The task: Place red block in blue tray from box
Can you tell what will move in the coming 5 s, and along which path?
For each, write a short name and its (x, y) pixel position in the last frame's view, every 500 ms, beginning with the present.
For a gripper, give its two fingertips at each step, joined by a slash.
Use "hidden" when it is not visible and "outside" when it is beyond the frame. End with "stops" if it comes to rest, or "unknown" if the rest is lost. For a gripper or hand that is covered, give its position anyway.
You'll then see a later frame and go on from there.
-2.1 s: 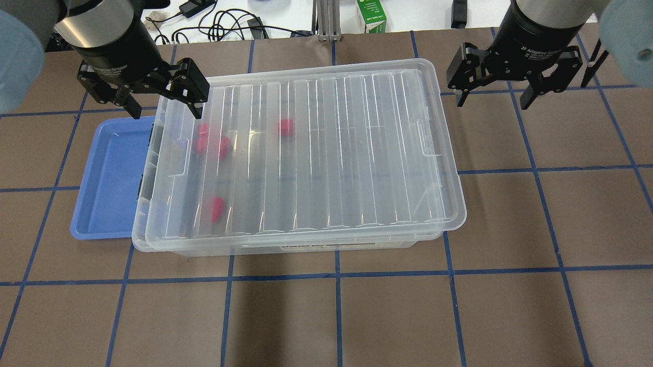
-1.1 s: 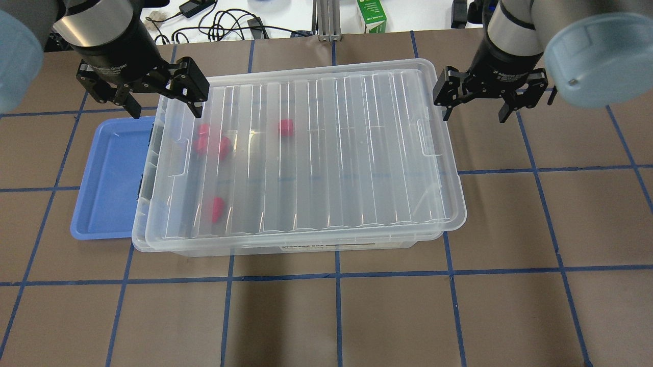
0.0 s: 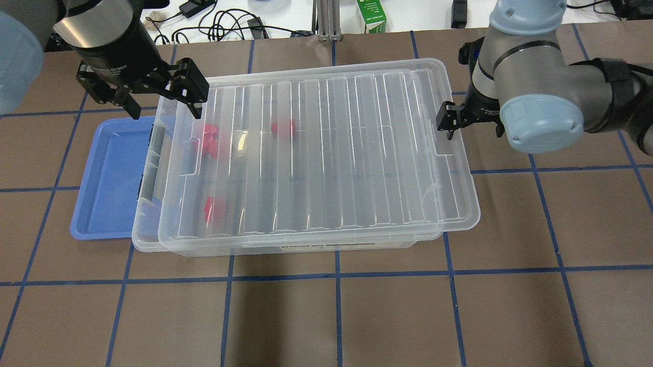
clear plastic lid: (316, 149) (357, 145) (396, 143) (407, 144) stops
robot's left gripper: (142, 115)/(197, 114) (141, 115)/(197, 114) (142, 118)/(198, 118) (146, 135)/(196, 139) (169, 161)/(212, 165) (175, 186)/(216, 187) (183, 197)/(223, 192) (191, 205)/(230, 200) (194, 210)/(232, 204) (196, 208)/(234, 203) (201, 210)/(237, 205)
robot's right gripper: (452, 136)/(497, 133) (495, 132)/(543, 129) (528, 130)/(577, 126) (539, 127)/(589, 123) (500, 93)/(551, 90) (467, 71)/(525, 75) (450, 81)/(509, 84) stops

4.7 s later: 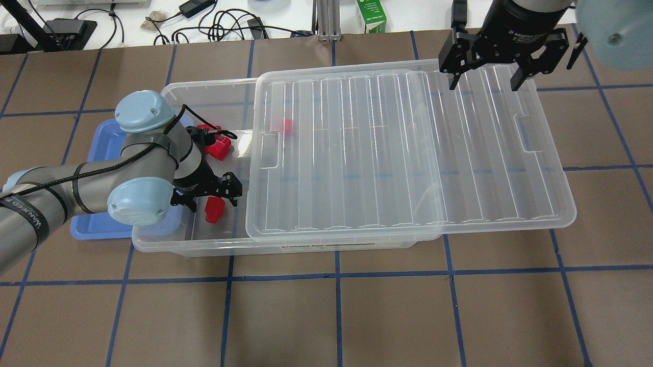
red block: (214, 209) (214, 209) (214, 209) (216, 208) (208, 190) (181, 165) (149, 169) (118, 174) (124, 182) (132, 185) (132, 185)
robot's left gripper: (198, 209)/(234, 203) (202, 210)/(237, 205) (203, 210)/(238, 206) (214, 209)/(230, 207) (206, 186)/(220, 185) (170, 155)/(186, 154) (96, 160)/(111, 159) (105, 173)/(118, 172) (119, 183)/(132, 183) (106, 179)/(133, 178) (86, 144)/(126, 144)
robot's right gripper: (454, 83)/(512, 84) (453, 84)/(511, 85) (453, 84)/(511, 85) (453, 84)/(511, 85) (453, 84)/(511, 85) (456, 83)/(514, 84) (486, 76)/(544, 77) (542, 74)/(600, 72) (576, 116)/(629, 116) (562, 146)/(610, 145) (557, 150)/(604, 150)

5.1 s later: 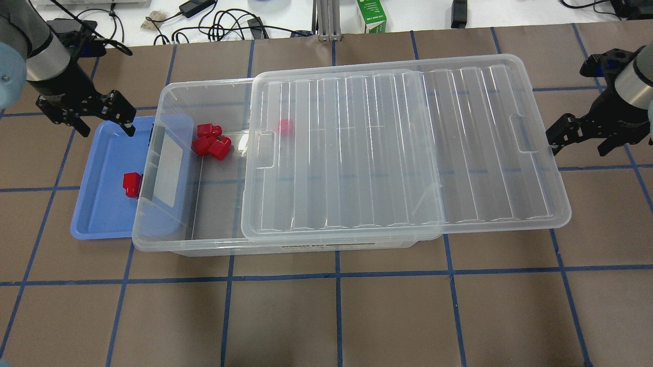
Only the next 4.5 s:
clear plastic lid: (402, 144) (370, 145) (342, 147) (318, 149) (310, 150) stops
robot's left gripper: (90, 137)/(131, 136) (143, 121)/(189, 121) (167, 120)/(216, 122) (155, 117)/(205, 118) (152, 121)/(202, 122) (149, 119)/(200, 120) (145, 115)/(197, 115) (143, 115)/(195, 114) (141, 118)/(193, 118) (141, 121)/(193, 121)
robot's right gripper: (554, 151)/(601, 150) (515, 154)/(560, 153) (469, 151)/(513, 149) (462, 149)/(505, 145) (471, 114)/(524, 111) (466, 95)/(527, 96) stops

